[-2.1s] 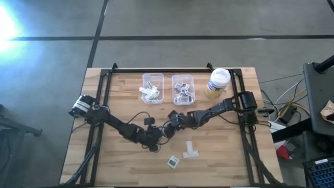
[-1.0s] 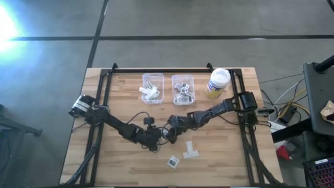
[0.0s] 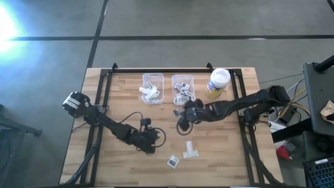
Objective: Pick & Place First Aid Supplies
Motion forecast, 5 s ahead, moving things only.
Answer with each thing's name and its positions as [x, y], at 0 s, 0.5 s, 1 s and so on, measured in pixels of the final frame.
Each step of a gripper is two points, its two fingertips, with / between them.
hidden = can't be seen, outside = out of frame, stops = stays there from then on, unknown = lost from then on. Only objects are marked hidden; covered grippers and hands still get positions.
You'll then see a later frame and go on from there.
square antiseptic wipe packet: [178, 112] [180, 107] [182, 101] [184, 95] [184, 96] stops
robot's left gripper: [159, 132]/[160, 136] [159, 132]/[160, 137] [159, 133]/[160, 137] [159, 133]/[160, 137] [159, 133]/[160, 137] [160, 133]/[160, 137] [165, 143]/[164, 148] [165, 144]/[164, 149] [166, 144]/[165, 152] [163, 145]/[161, 152] [151, 138]/[149, 145]
robot's right gripper: [181, 114]/[181, 114] [187, 94]/[187, 94] [187, 91]/[187, 91] [187, 96]/[187, 96] [190, 95]/[190, 94] [187, 98]/[189, 96] [186, 114]/[188, 112] [190, 134]/[191, 132] [191, 143]/[192, 141] [194, 149]/[194, 146] [191, 160]/[191, 157]

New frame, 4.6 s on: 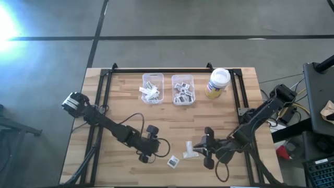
robot's left gripper: [161, 143]/[158, 151] [149, 137]/[147, 144] [147, 136]/[146, 143] [147, 136]/[145, 143] [147, 136]/[145, 143] [147, 136]/[145, 143] [147, 136]/[145, 143] [147, 136]/[145, 143] [147, 136]/[145, 143] [150, 139]/[148, 146] [161, 146]/[159, 153]
robot's right gripper: [194, 150]/[194, 148] [191, 160]/[190, 157] [191, 159]/[191, 156] [186, 165]/[186, 161] [185, 162]/[185, 157] [184, 160]/[184, 155] [185, 157]/[186, 153] [188, 154]/[188, 154] [188, 155]/[188, 155] [187, 154]/[187, 154] [182, 154]/[182, 154]

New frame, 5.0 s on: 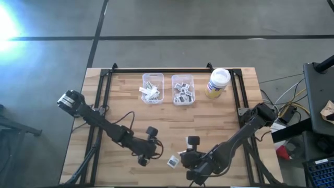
white wrapped bandage: [186, 151] [179, 150] [174, 148] [172, 146] [172, 147] [171, 145] [161, 126] [153, 104] [152, 99] [152, 94] [152, 93]
robot's left gripper: [162, 146]/[159, 154] [166, 145]/[164, 154] [165, 144]/[163, 153] [165, 145]/[164, 151] [165, 148]/[165, 148] [165, 147]/[165, 148] [158, 129]/[158, 129] [149, 98]/[149, 98] [147, 85]/[147, 85] [148, 88]/[148, 88] [148, 88]/[148, 88]
robot's right gripper: [181, 154]/[181, 154] [175, 155]/[175, 155] [167, 149]/[167, 149] [166, 149]/[166, 149] [166, 148]/[166, 148] [167, 146]/[168, 144] [174, 145]/[174, 140] [175, 146]/[176, 142] stops

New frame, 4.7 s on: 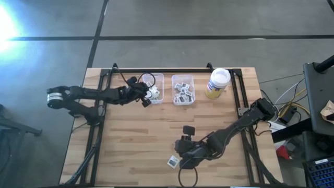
square antiseptic wipe packet: [173, 162] [173, 162] [173, 162] [173, 162] [173, 162] [173, 162] [173, 162] [173, 162] [173, 162] [170, 155] [167, 145]
robot's left gripper: [148, 88]/[148, 88] [147, 87]/[149, 90] [149, 89]/[151, 94] [151, 118]/[151, 124] [149, 142]/[148, 148] [153, 147]/[151, 153] [153, 147]/[151, 154] [153, 147]/[151, 154] [153, 147]/[151, 154] [153, 147]/[151, 154] [151, 143]/[149, 150]
robot's right gripper: [175, 148]/[176, 143] [175, 149]/[176, 143] [176, 157]/[177, 151] [177, 165]/[177, 161] [176, 172]/[175, 168] [175, 170]/[174, 169] [174, 169]/[174, 167] [176, 167]/[176, 166] [175, 167]/[175, 166] [172, 163]/[172, 161] [167, 150]/[167, 149]

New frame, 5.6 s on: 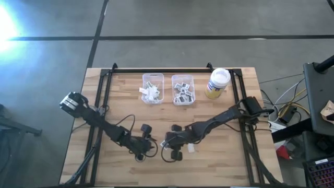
robot's left gripper: [156, 141]/[154, 147] [162, 143]/[161, 148] [162, 141]/[161, 146] [163, 139]/[161, 144] [163, 139]/[161, 145] [162, 143]/[161, 146] [162, 144]/[162, 144] [159, 148]/[159, 148] [161, 144]/[159, 147] [162, 142]/[160, 144] [160, 140]/[159, 143]
robot's right gripper: [168, 147]/[168, 146] [171, 141]/[171, 140] [171, 140]/[172, 139] [170, 142]/[170, 141] stops

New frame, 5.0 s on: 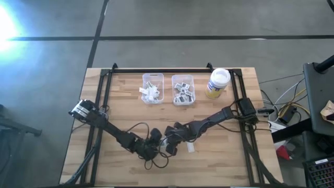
square antiseptic wipe packet: [164, 142] [164, 142] [163, 142] [164, 142] [165, 139] [167, 130] [174, 110] [180, 94] stops
robot's left gripper: [160, 140]/[159, 143] [158, 144]/[158, 145] [159, 145]/[158, 146] [158, 145]/[158, 145] [159, 144]/[159, 144] [163, 133]/[163, 133] [170, 113]/[170, 113] [176, 94]/[176, 94] [175, 93]/[175, 93] [168, 98]/[169, 99] [156, 116]/[156, 121]
robot's right gripper: [168, 143]/[168, 142] [167, 143]/[168, 141] [167, 144]/[167, 143] [168, 144]/[168, 143] [174, 143]/[174, 142] [179, 146]/[179, 145] [184, 144]/[184, 143] [186, 143]/[186, 142] [186, 144]/[186, 142] [187, 143]/[187, 142] [191, 142]/[192, 140]

